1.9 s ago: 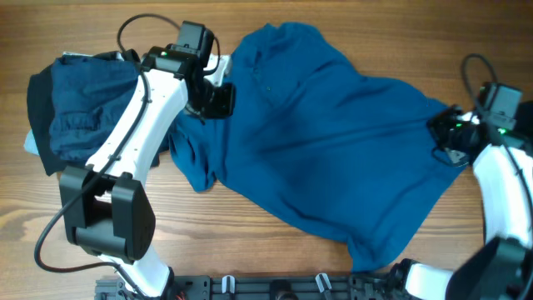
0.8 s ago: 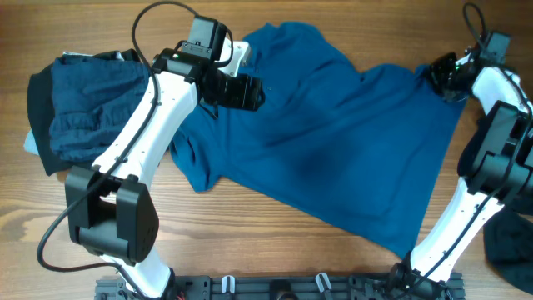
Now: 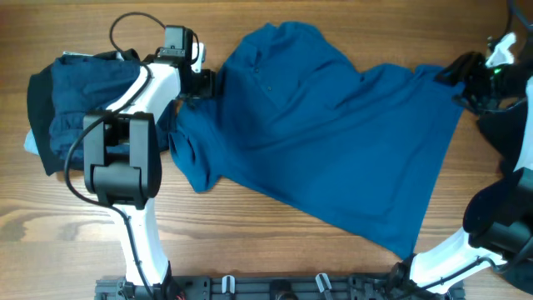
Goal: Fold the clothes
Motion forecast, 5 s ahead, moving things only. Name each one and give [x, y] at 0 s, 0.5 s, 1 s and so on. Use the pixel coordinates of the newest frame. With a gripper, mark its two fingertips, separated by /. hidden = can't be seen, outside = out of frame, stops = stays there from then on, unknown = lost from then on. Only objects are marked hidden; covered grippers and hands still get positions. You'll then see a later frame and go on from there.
blue polo shirt: [324, 136] [320, 137] [309, 135] [337, 140] [358, 143] [358, 143] [349, 149] [342, 152] [341, 152] [341, 152] [337, 153]
robot's left gripper: [193, 90]/[213, 90] [173, 107]/[173, 107] [152, 109]/[171, 100] [154, 97]/[174, 88] [185, 103]/[211, 95] [203, 166]/[225, 163] [214, 206]/[214, 206] [187, 222]/[197, 219] [218, 77]/[231, 75] [209, 94]/[235, 88] [195, 117]/[196, 116]
robot's right gripper: [435, 80]/[452, 99] [420, 139]/[438, 159] [419, 139]/[430, 152] [450, 156]/[450, 156] [487, 121]/[499, 145] [480, 100]/[492, 124] [478, 101]/[491, 125] [478, 101]/[490, 126] [417, 87]/[437, 103] [361, 92]/[386, 101] [360, 87]/[387, 97]

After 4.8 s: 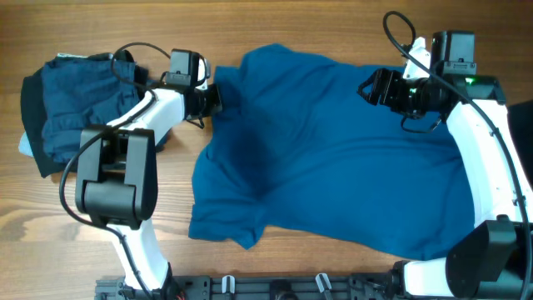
blue polo shirt: [341, 152] [331, 154] [327, 155] [327, 155] [327, 155] [327, 155] [328, 155] [330, 154] [331, 154] [331, 153] [333, 135]
robot's left gripper: [215, 107]/[215, 107] [178, 122]/[195, 116] [185, 103]/[212, 98] [161, 157]/[196, 148] [178, 191]/[200, 182] [180, 218]/[206, 207] [201, 225]/[201, 225] [210, 180]/[211, 180] [211, 178]/[211, 178] [211, 177]/[211, 177] [212, 147]/[212, 147]
robot's right gripper: [360, 89]/[386, 99] [347, 93]/[374, 101] [337, 89]/[362, 96] [401, 120]/[438, 144] [405, 158]/[437, 188] [427, 177]/[450, 215] [429, 176]/[449, 215] [431, 195]/[444, 236] [464, 230]/[468, 265] [453, 248]/[453, 248] [472, 201]/[472, 201]

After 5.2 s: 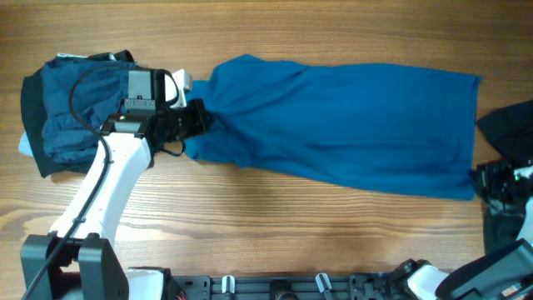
robot's left gripper: [212, 117]/[212, 117] [191, 112]/[215, 106] [191, 84]/[217, 79] [224, 45]/[250, 47] [250, 50]/[272, 58] [257, 65]/[257, 65] [244, 80]/[245, 80] [241, 61]/[266, 70] [258, 82]/[272, 87] [265, 56]/[265, 56] [260, 67]/[264, 68]
robot's right gripper: [472, 173]/[472, 173] [470, 135]/[471, 156] [439, 120]/[448, 141] [392, 76]/[413, 88] [387, 94]/[408, 107] [387, 97]/[406, 111] [388, 98]/[408, 111] [389, 95]/[410, 108] stops

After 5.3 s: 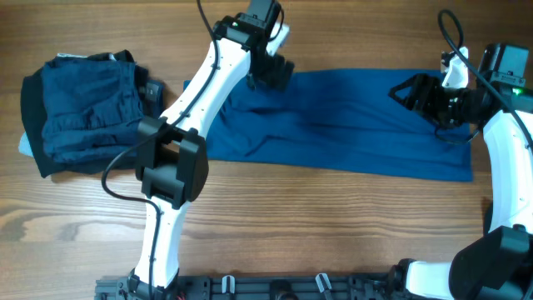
blue polo shirt: [330, 122] [330, 122] [325, 118] [323, 117] [326, 119] [326, 119] [326, 119] [325, 120] [324, 126] [323, 133] [322, 134]
robot's left gripper: [249, 61]/[283, 76] [234, 68]/[258, 73] [256, 45]/[256, 45] [254, 24]/[254, 24] [249, 48]/[249, 48] [248, 51]/[248, 51] [248, 54]/[248, 54] [245, 58]/[245, 58] [222, 103]/[224, 103] [210, 102]/[228, 105] [205, 102]/[225, 105]
robot's right gripper: [391, 93]/[411, 106] [391, 93]/[411, 106] [390, 94]/[411, 107] [390, 94]/[411, 108] [412, 69]/[434, 80] [454, 51]/[476, 70] [451, 67]/[465, 79] [473, 79]/[473, 79] [488, 105]/[488, 106] [479, 118]/[503, 138] [450, 134]/[481, 155]

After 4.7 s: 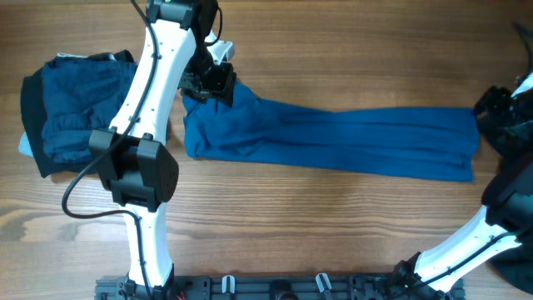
blue polo shirt: [323, 135] [321, 134] [321, 134] [290, 132] [277, 131] [278, 131] [276, 123] [290, 130] [296, 134] stops
robot's left gripper: [208, 101]/[231, 104] [192, 93]/[216, 96] [173, 86]/[196, 87] [162, 81]/[192, 83] [152, 90]/[195, 88] [189, 128]/[222, 119] [214, 122]/[215, 121] [271, 109]/[275, 110] [286, 131]/[308, 144] [190, 73]/[228, 74] [201, 82]/[236, 79]
robot's right gripper: [472, 114]/[501, 136] [448, 149]/[465, 160] [458, 132]/[459, 133] [339, 121]/[340, 121] [324, 105]/[348, 107] [342, 97]/[367, 101] [342, 99]/[367, 102] [365, 98]/[393, 106] [361, 101]/[386, 105] [298, 118]/[315, 116] [350, 121]/[367, 124]

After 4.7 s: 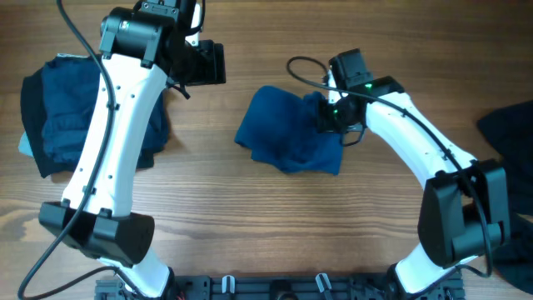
blue polo shirt: [291, 131] [296, 132] [300, 132] [305, 133] [300, 134] [302, 137] [212, 106] [122, 75] [116, 81] [111, 87] [100, 88]
robot's left gripper: [185, 76]/[222, 73] [209, 86]/[244, 83] [214, 89]/[249, 87] [213, 88]/[251, 86] [229, 107]/[266, 105] [262, 126]/[291, 124] [287, 124]/[289, 124] [106, 72]/[108, 71] [29, 138]/[54, 109] [63, 77]/[101, 64] [130, 129]/[188, 134]
robot's right gripper: [325, 123]/[325, 123] [332, 125]/[348, 127] [320, 139]/[321, 139] [346, 156]/[370, 158] [329, 168]/[332, 168] [338, 181]/[340, 181] [344, 161]/[345, 161] [356, 108]/[356, 108] [353, 111]/[359, 113] [347, 53]/[375, 46] [347, 58]/[379, 60]

